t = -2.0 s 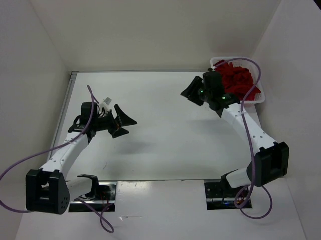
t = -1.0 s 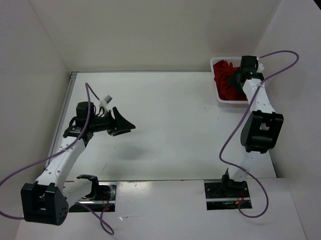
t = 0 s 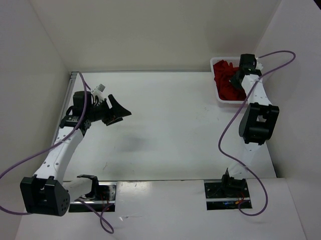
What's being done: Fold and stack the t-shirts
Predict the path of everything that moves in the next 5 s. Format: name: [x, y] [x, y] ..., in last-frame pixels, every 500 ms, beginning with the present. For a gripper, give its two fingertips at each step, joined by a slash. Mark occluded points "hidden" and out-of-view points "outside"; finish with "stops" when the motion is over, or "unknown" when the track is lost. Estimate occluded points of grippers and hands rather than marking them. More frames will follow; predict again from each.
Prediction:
dark red t-shirt: [235, 81] [227, 55] [176, 118] [165, 130] [168, 124] [169, 121] [169, 121] [163, 116] [120, 75] [139, 104] [143, 105]
robot's left gripper: [123, 118]/[130, 113] [123, 110]/[131, 104] [117, 110]/[125, 102] [118, 132]/[128, 126] [114, 134]/[125, 128] [117, 145]/[126, 137] [125, 141]/[133, 136] [130, 116]/[130, 116] [80, 44]/[80, 44] [125, 111]/[134, 106] [119, 107]/[128, 102]
robot's right gripper: [234, 85]/[234, 85] [229, 10]/[229, 10] [192, 37]/[192, 37] [185, 90]/[185, 90] [183, 75]/[188, 79] [193, 129]/[197, 132] [181, 142]/[189, 147] [176, 114]/[176, 114] [161, 34]/[161, 34] [192, 80]/[192, 80] [172, 95]/[172, 95]

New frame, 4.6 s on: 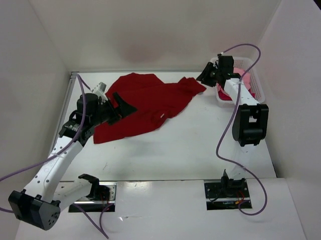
dark red t-shirt: [142, 106] [143, 105] [144, 105] [149, 106] [155, 107] [160, 109] stops
robot's left gripper: [125, 115]/[136, 109] [110, 105]/[119, 99] [97, 109]/[106, 100] [98, 108]/[106, 98] [94, 111]/[103, 101] [92, 118]/[97, 112] [92, 113]/[95, 108] [89, 105]/[89, 105] [81, 121]/[88, 111] [91, 113]/[93, 110] [92, 110]/[92, 110]
robot's right gripper: [196, 79]/[200, 82] [162, 112]/[164, 112] [161, 130]/[169, 133] [160, 129]/[160, 129] [195, 114]/[197, 115] [195, 118]/[197, 119] [187, 131]/[188, 132] [187, 137]/[190, 139] [187, 139]/[190, 140] [187, 142]/[189, 143] [181, 150]/[186, 153]

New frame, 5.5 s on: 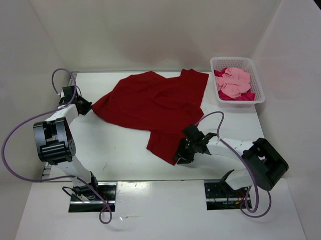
dark red t-shirt: [159, 109] [159, 108] [153, 87] [148, 81] [150, 91] [147, 91] [144, 85] [146, 95] [149, 105] [148, 102] [148, 100]
robot's left gripper: [91, 107]/[91, 107] [98, 109]/[98, 109] [80, 60]/[80, 60] [54, 39]/[54, 39] [82, 65]/[82, 65] [59, 30]/[59, 30] [77, 81]/[77, 81] [89, 128]/[89, 128] [89, 127]/[89, 127] [89, 116]/[89, 116] [94, 110]/[94, 110]
robot's right gripper: [173, 160]/[177, 163] [173, 152]/[173, 152] [204, 54]/[204, 54] [246, 17]/[246, 17] [204, 36]/[204, 36] outside [209, 89]/[209, 89] [205, 129]/[205, 129] [203, 133]/[203, 133] [197, 98]/[197, 98] [198, 88]/[198, 88]

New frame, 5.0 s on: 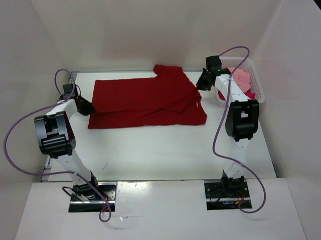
dark red t-shirt: [148, 100] [148, 100] [148, 100] [148, 100] [149, 102] [152, 115] [154, 117] stops
robot's left gripper: [94, 110]/[94, 110] [86, 109]/[89, 105] [87, 130]/[90, 125] [91, 128]/[91, 126] [90, 131]/[90, 131] [89, 140]/[89, 140] [89, 136]/[92, 131] [130, 133]/[130, 133] [125, 132]/[125, 132] [119, 135]/[120, 135] [119, 133]/[119, 133]
robot's right gripper: [198, 88]/[198, 88] [195, 87]/[198, 89] [204, 119]/[205, 119] [201, 120]/[206, 123] [206, 125]/[206, 125] [211, 133]/[212, 133] [207, 132]/[207, 132] [185, 132]/[191, 135] [184, 132]/[187, 134] [179, 124]/[180, 124] [167, 112]/[169, 113]

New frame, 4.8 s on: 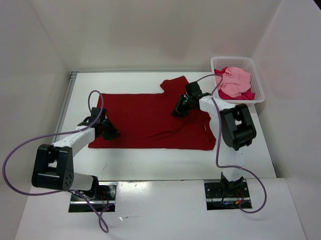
dark red t-shirt: [154, 118] [154, 118] [154, 118] [154, 118] [154, 118] [154, 118] [154, 118] [155, 123] [156, 130] stops
robot's left gripper: [119, 135]/[119, 135] [119, 132]/[119, 131] [119, 132]/[119, 132] [119, 132]/[119, 132] [119, 132]/[120, 131] [119, 130]/[120, 129] [119, 133]/[120, 133] [115, 147]/[116, 146] [114, 135]/[115, 135] [106, 100]/[109, 97] [100, 101]/[105, 97]
robot's right gripper: [171, 115]/[172, 115] [174, 113]/[178, 115] [171, 124]/[177, 124] [175, 124]/[176, 124] [168, 110]/[168, 110] [163, 114]/[168, 115] [179, 139]/[179, 139] [180, 144]/[180, 144] [184, 151]/[185, 151] [175, 120]/[175, 120] [174, 121]/[174, 121]

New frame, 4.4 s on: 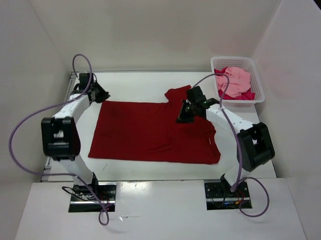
robot's left gripper: [108, 96]/[109, 96] [101, 100]/[106, 97] [101, 102]/[105, 100] [104, 101]/[104, 101] [104, 99]/[104, 99] [105, 100]/[105, 100] [106, 100]/[106, 100] [106, 100]/[106, 100] [106, 99]/[106, 99] [104, 100]/[104, 100] [103, 102]/[103, 102]
robot's right gripper: [176, 122]/[176, 122] [174, 121]/[174, 121] [173, 120]/[173, 121] [171, 93]/[176, 94] [184, 79]/[189, 80] [189, 84]/[194, 85] [188, 84]/[190, 85] [188, 85]/[188, 85] [190, 83]/[190, 83] [199, 96]/[199, 96] [190, 87]/[194, 88]

